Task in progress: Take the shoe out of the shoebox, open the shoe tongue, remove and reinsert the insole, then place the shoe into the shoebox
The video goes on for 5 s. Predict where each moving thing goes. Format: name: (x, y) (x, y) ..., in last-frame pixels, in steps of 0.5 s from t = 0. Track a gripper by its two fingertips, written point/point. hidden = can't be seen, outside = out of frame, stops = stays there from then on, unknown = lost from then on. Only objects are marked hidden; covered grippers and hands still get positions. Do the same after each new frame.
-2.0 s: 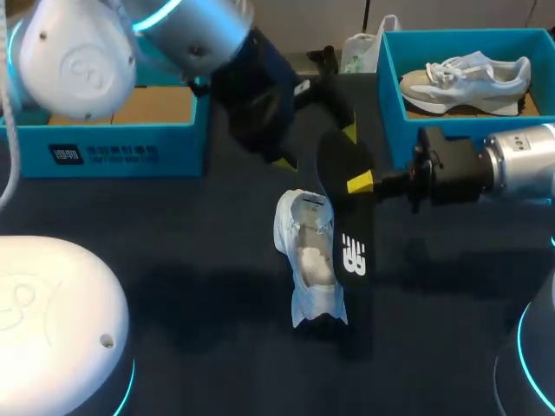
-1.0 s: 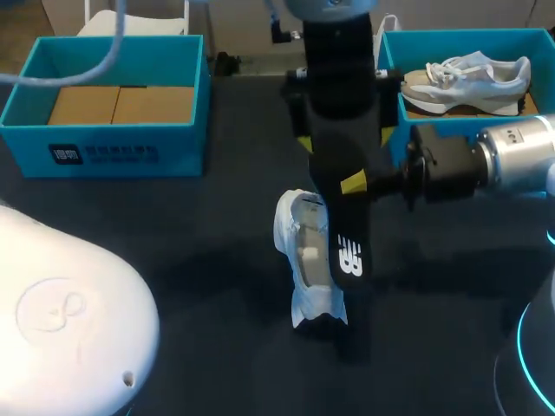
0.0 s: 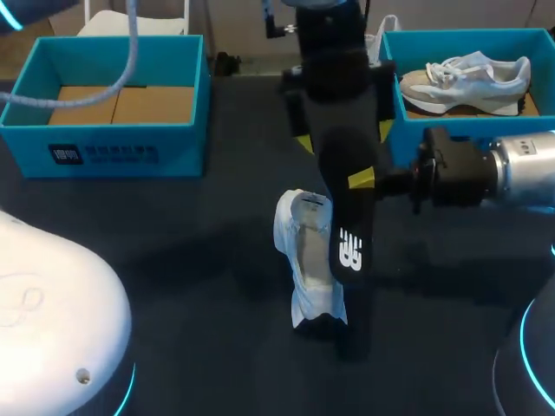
black insole with white logo: (349, 202) (361, 203) (366, 199) (369, 197) (369, 195) (359, 193) (352, 196) (349, 198) (348, 200) (345, 202) (330, 196)
robot's left gripper: (376, 138)/(315, 149) (352, 128)/(296, 149) (341, 112)/(297, 150) (322, 113)/(293, 158) (327, 134)/(308, 173) (332, 141)/(327, 174) (347, 155)/(347, 167) (355, 156)/(355, 163) (359, 163)/(358, 166) (361, 167)/(360, 170) (348, 169)/(347, 172)
robot's right gripper: (349, 186)/(349, 187) (362, 185)/(362, 186) (367, 183)/(367, 184) (370, 180)/(370, 181) (370, 178)/(370, 179) (361, 175)/(361, 177) (352, 178)/(352, 180) (349, 179)/(349, 181) (347, 180)/(347, 182) (366, 173)/(370, 198) (406, 188)/(416, 205)

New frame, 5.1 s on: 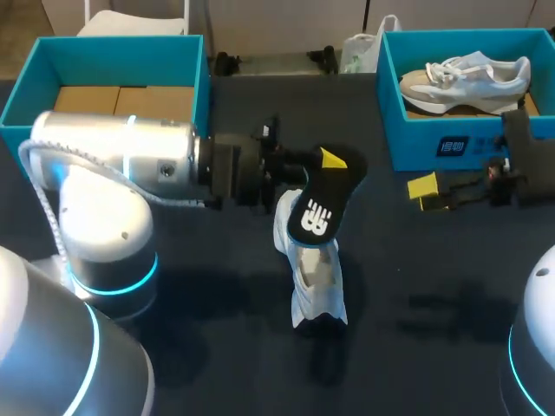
black insole with white logo: (327, 194) (317, 190) (317, 189) (317, 190) (317, 190) (307, 198) (293, 207) (289, 218) (297, 229) (301, 227) (302, 231)
robot's left gripper: (346, 168)/(345, 171) (339, 166)/(338, 169) (340, 165)/(339, 168) (340, 165)/(339, 168) (340, 165)/(339, 168) (339, 170)/(338, 174) (315, 187)/(314, 190) (311, 218)/(310, 221) (318, 224)/(317, 227) (319, 221)/(319, 225) (324, 226)/(324, 229)
robot's right gripper: (409, 194)/(420, 205) (414, 195)/(423, 197) (415, 201)/(425, 183) (421, 209)/(422, 177) (432, 208)/(434, 167) (428, 198)/(431, 152) (407, 236)/(412, 185) (402, 240)/(407, 188) (387, 260)/(385, 209) (365, 271)/(363, 222) (348, 272)/(344, 224)

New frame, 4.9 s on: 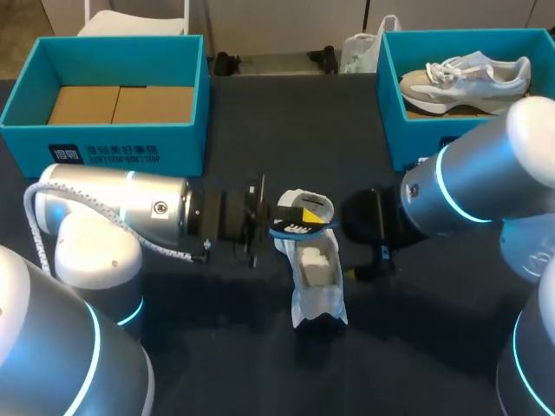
black insole with white logo: (303, 228) (302, 244) (304, 240) (308, 252) (315, 254) (319, 254) (319, 255) (319, 257) (319, 258) stops
robot's left gripper: (324, 226)/(324, 229) (324, 230)/(324, 234) (320, 236)/(320, 239) (321, 253)/(321, 256) (325, 260)/(326, 263) (332, 257)/(332, 260) (329, 256)/(330, 259) (332, 259)/(332, 261) (331, 249)/(331, 271) (320, 258)/(320, 271) (317, 264)/(317, 267)

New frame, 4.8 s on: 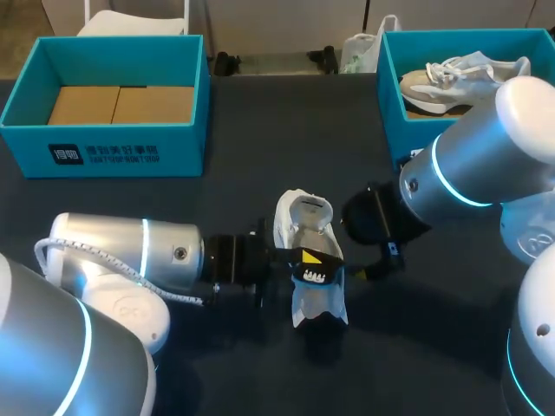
black insole with white logo: (317, 263) (317, 261) (318, 266) (318, 258) (316, 255) (315, 253) stops
robot's left gripper: (318, 266)/(318, 269) (319, 260)/(319, 265) (320, 253)/(320, 276) (317, 260)/(317, 264) (323, 252)/(323, 268) (320, 261)/(319, 264) (326, 252)/(326, 268) (324, 265)/(324, 268) (325, 266)/(325, 269) (324, 250)/(322, 279) (321, 270)/(321, 273)

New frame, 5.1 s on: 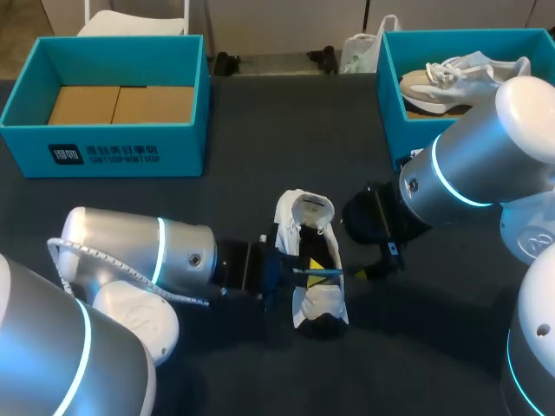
robot's left gripper: (323, 273)/(323, 276) (324, 258)/(322, 273) (325, 268)/(324, 274) (319, 272)/(318, 276) (319, 267)/(318, 273) (318, 267)/(316, 276) (310, 236)/(303, 270) (304, 213)/(283, 262) (292, 217)/(253, 256) (295, 217)/(250, 251) (294, 214)/(246, 241)
robot's right gripper: (360, 272)/(347, 226) (360, 272)/(347, 226) (360, 272)/(347, 226) (360, 272)/(347, 226) (360, 272)/(347, 226) (360, 272)/(347, 226) (360, 272)/(347, 226) (360, 272)/(347, 226) (360, 272)/(347, 226) (361, 272)/(348, 225) (389, 252)/(374, 207)

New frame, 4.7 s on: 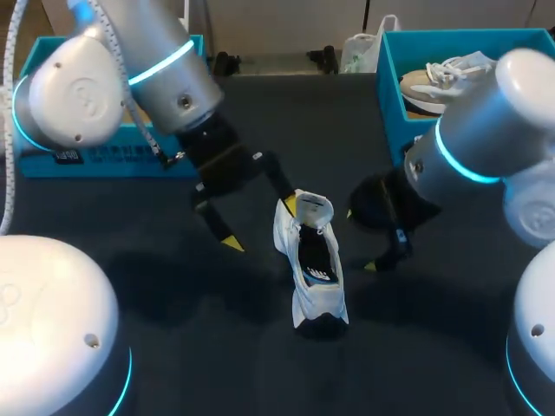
robot's left gripper: (290, 217)/(245, 248) (301, 215)/(251, 238) (321, 206)/(268, 218) (327, 207)/(274, 213) (332, 231)/(303, 231) (309, 251)/(309, 251) (310, 267)/(310, 267) (314, 268)/(313, 268) (312, 282)/(311, 282) (320, 290)/(319, 290) (321, 289)/(320, 289)
robot's right gripper: (369, 265)/(354, 220) (406, 246)/(390, 202) (445, 216)/(424, 171) (467, 206)/(445, 162) stops

